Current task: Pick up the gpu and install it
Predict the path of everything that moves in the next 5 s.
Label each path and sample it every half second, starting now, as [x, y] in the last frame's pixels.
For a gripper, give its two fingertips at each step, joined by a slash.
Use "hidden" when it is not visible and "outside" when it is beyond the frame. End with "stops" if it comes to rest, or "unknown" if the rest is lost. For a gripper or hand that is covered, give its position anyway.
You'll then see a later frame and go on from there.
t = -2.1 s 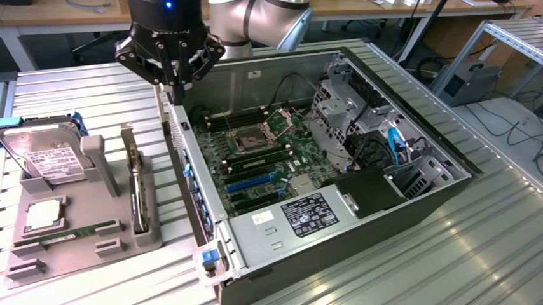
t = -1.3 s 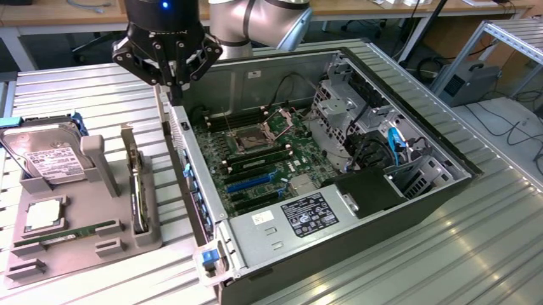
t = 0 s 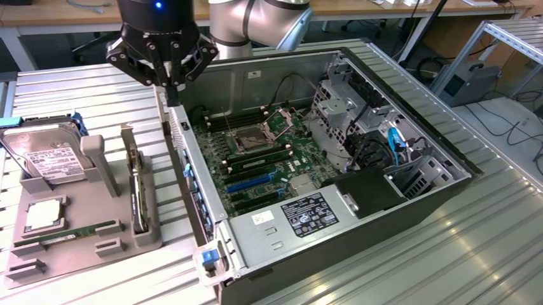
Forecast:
gripper: [174, 102]/[173, 102] [172, 102]/[172, 102] [171, 102]/[170, 102] [169, 103]/[169, 103] [168, 103]/[168, 103] [167, 103]/[166, 103] [165, 103]/[164, 103] [162, 104]/[161, 104] [159, 104]/[159, 104] [157, 105]/[157, 105] [154, 105]/[154, 105]

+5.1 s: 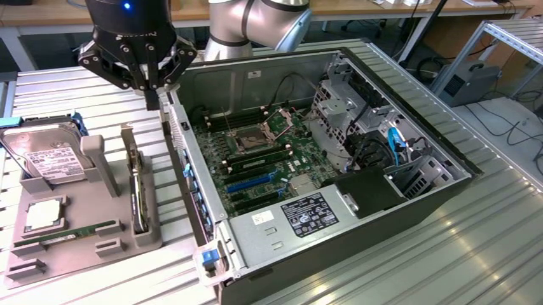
gripper: [154, 105]/[154, 105] [152, 106]/[152, 106] [149, 106]/[149, 106] [147, 107]/[146, 107] [144, 108]/[144, 108] [141, 109]/[140, 109] [140, 111]/[139, 111] [139, 114]/[138, 114] [138, 117]/[137, 117] [129, 127]/[128, 127] [120, 141]/[120, 141]

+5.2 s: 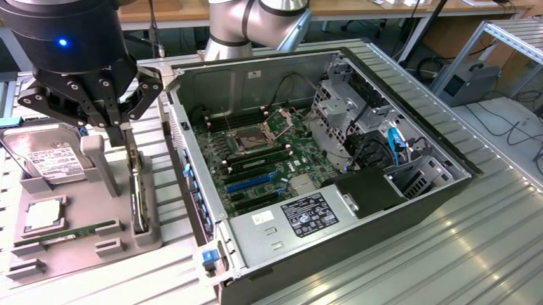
gripper: [120, 141]/[120, 141] [130, 139]/[109, 142] [139, 137]/[100, 144] [139, 139]/[101, 146] [140, 141]/[102, 148] [141, 143]/[102, 149] [141, 145]/[103, 151] [142, 146]/[104, 153] [142, 147]/[105, 154] stops

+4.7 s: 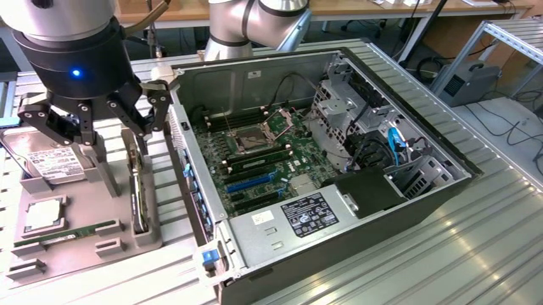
gripper: [143, 150]/[106, 156] [143, 151]/[106, 158] [143, 152]/[107, 159] [144, 153]/[108, 160] [144, 155]/[108, 161] [144, 156]/[109, 162] [145, 157]/[109, 163] [145, 158]/[110, 164] stops

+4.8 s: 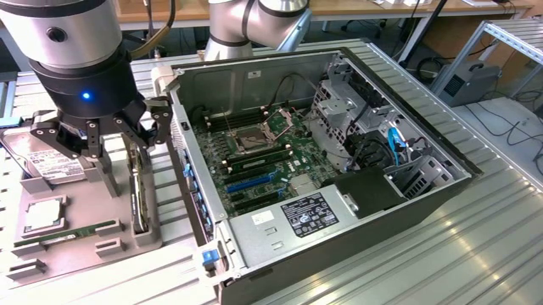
gripper: [146, 161]/[111, 167] [146, 162]/[112, 169] [147, 163]/[112, 170] [147, 165]/[113, 171] [147, 166]/[113, 172] [148, 167]/[114, 173] [148, 168]/[114, 174] [148, 169]/[115, 176] stops

